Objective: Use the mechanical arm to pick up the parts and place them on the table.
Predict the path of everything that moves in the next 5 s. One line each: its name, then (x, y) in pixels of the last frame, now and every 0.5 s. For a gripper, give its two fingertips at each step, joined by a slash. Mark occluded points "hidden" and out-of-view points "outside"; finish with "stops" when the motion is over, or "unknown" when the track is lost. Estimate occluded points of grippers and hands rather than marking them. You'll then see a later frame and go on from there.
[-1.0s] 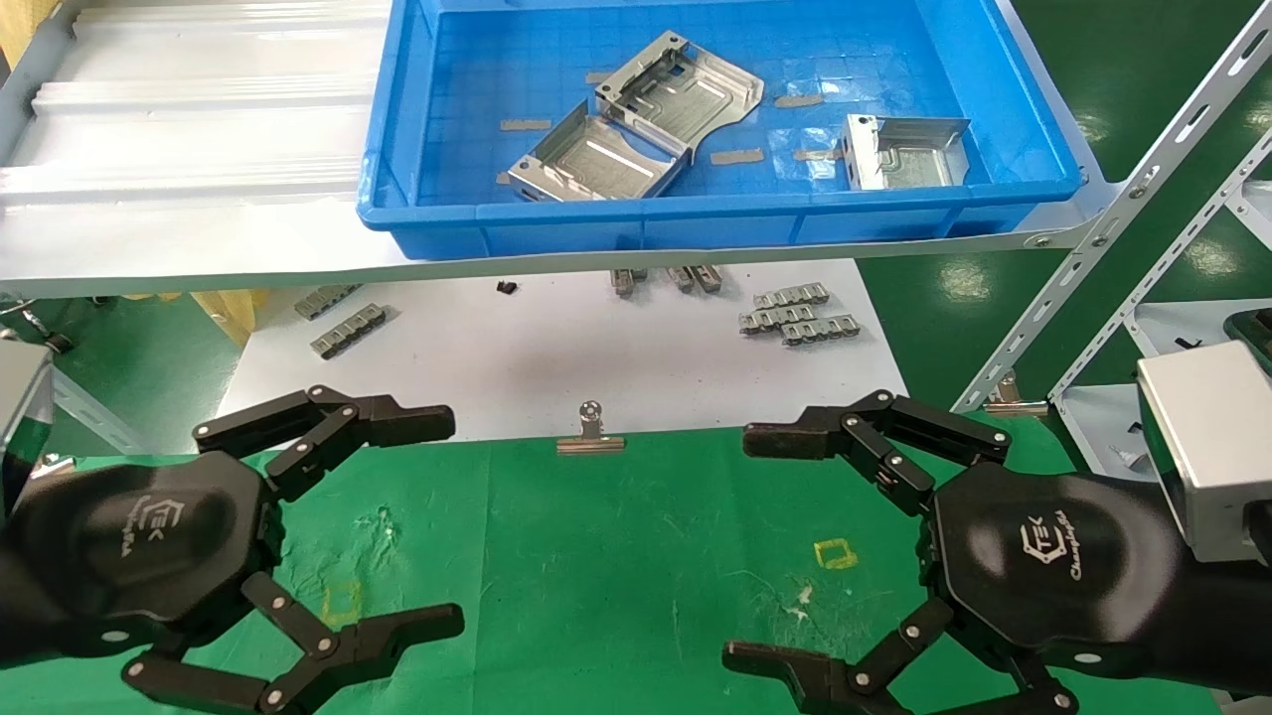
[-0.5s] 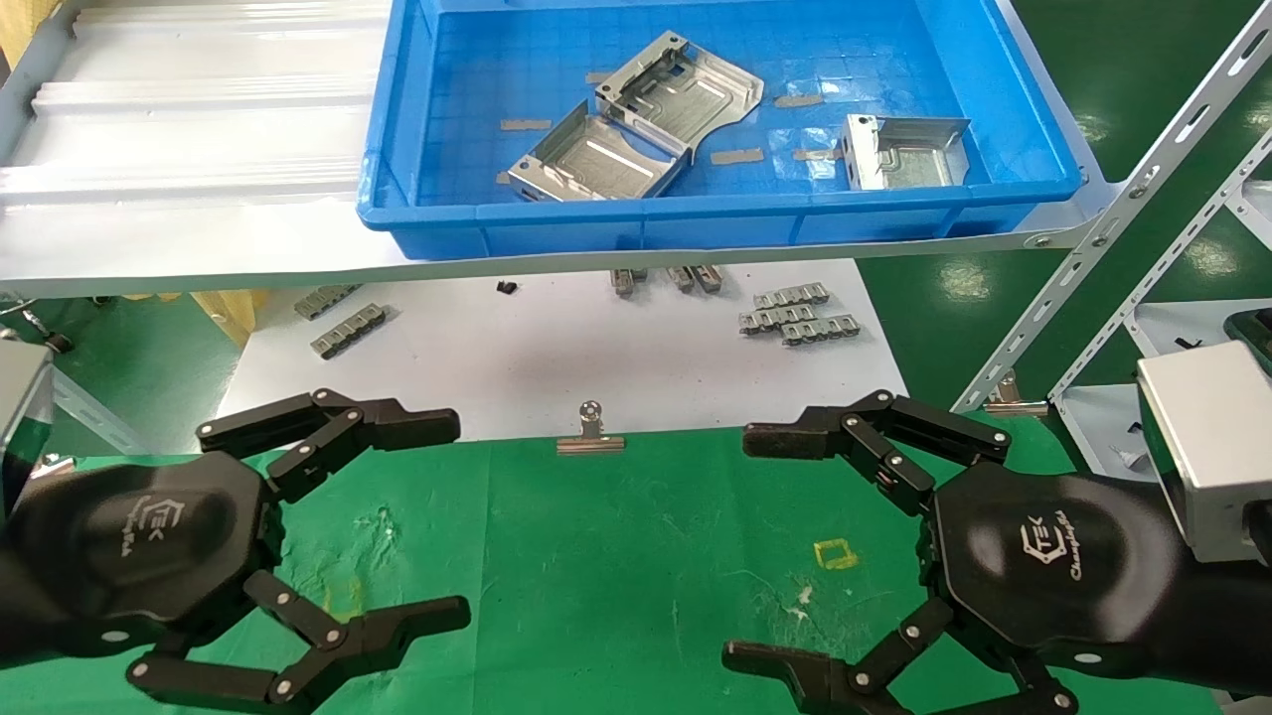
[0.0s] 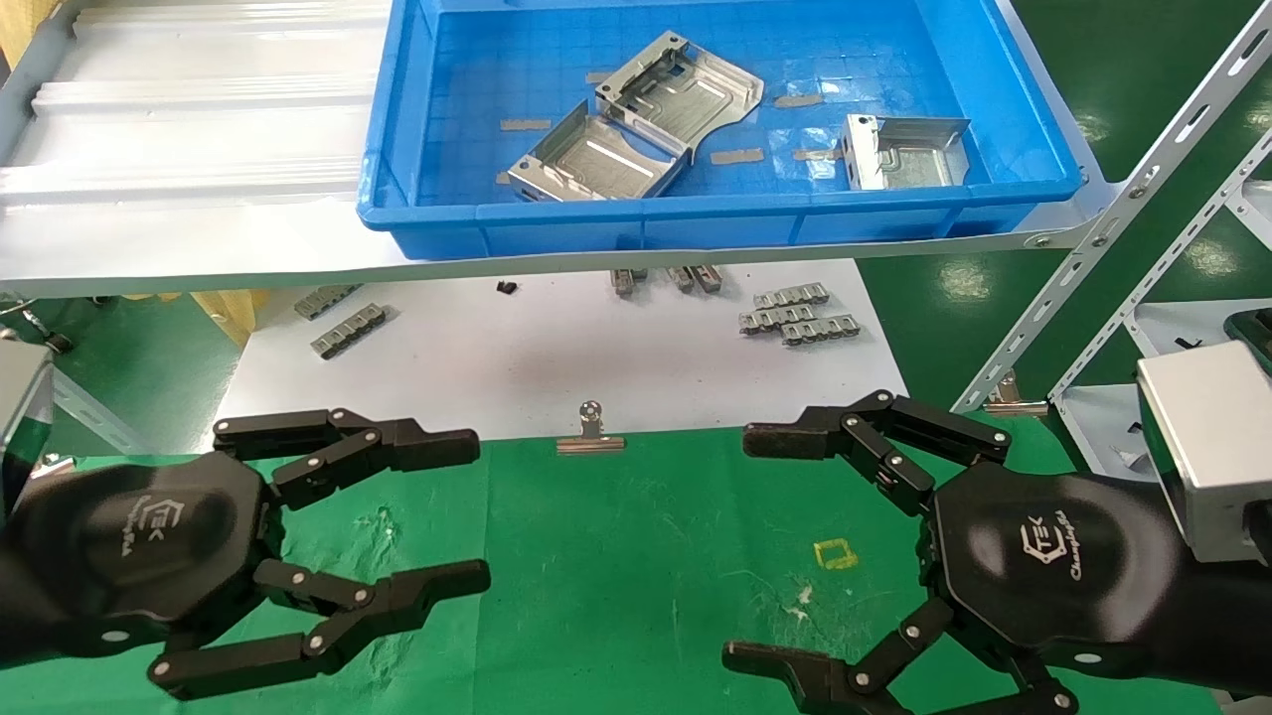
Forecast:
stamped metal bracket: (680, 91) (680, 91) (680, 91) (680, 91) (681, 91) (684, 90) (686, 89) (752, 159) (818, 228) (882, 446) (866, 535)
left gripper: (479, 445)/(489, 574) (491, 479)/(497, 526) (491, 490)/(494, 515) (491, 493)/(493, 512) (491, 493)/(493, 512) (491, 493)/(493, 512) (491, 493)/(493, 512) (485, 471)/(491, 540) (480, 449)/(489, 568) (463, 429)/(473, 604) (454, 422)/(464, 617)
right gripper: (745, 439)/(723, 653) (741, 246)/(686, 403) (635, 92)/(648, 135) (606, 93)/(629, 113) (609, 102)/(627, 119) (614, 103)/(629, 117) (620, 103)/(630, 115) (701, 195)/(709, 207) (783, 287)/(787, 299) (863, 514)/(865, 524) (851, 595)/(853, 603)

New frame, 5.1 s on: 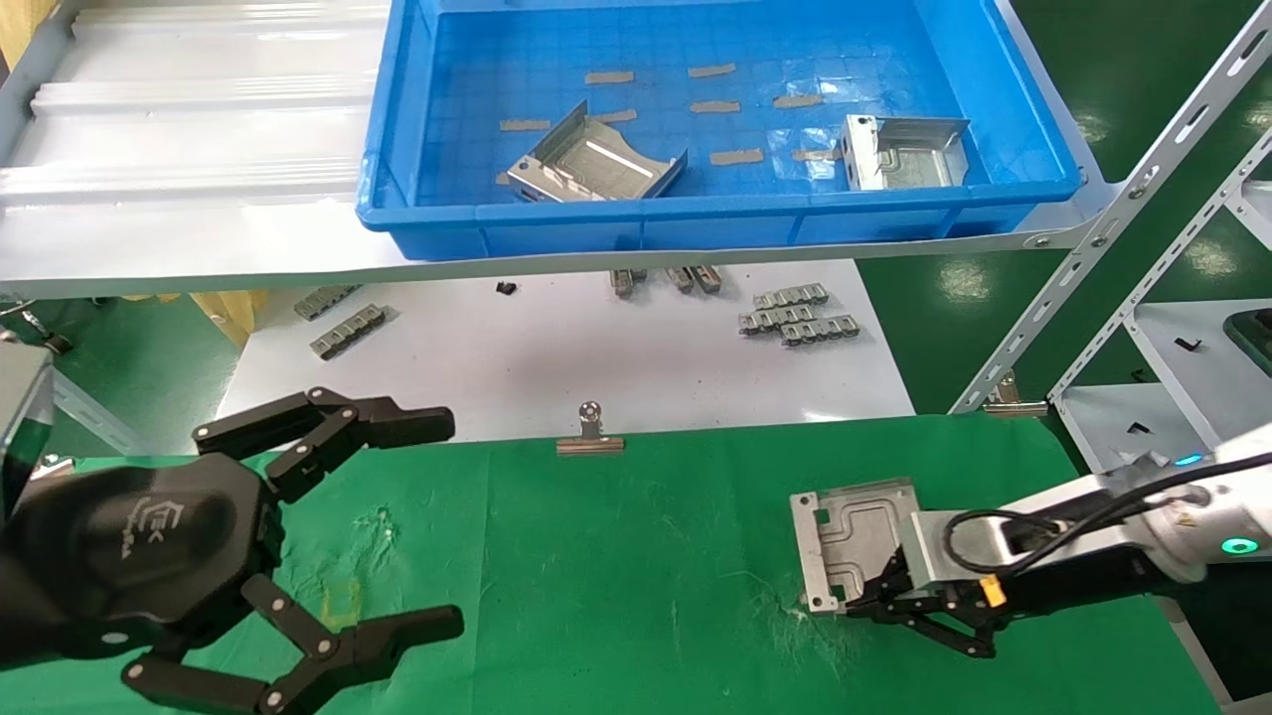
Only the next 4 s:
right gripper: (845, 602)/(847, 610) (843, 600)/(845, 608) (812, 557)/(819, 604) (785, 520)/(796, 606) (772, 507)/(782, 624) (727, 497)/(726, 631) (718, 481)/(708, 639) (732, 464)/(717, 655) (746, 448)/(727, 670)

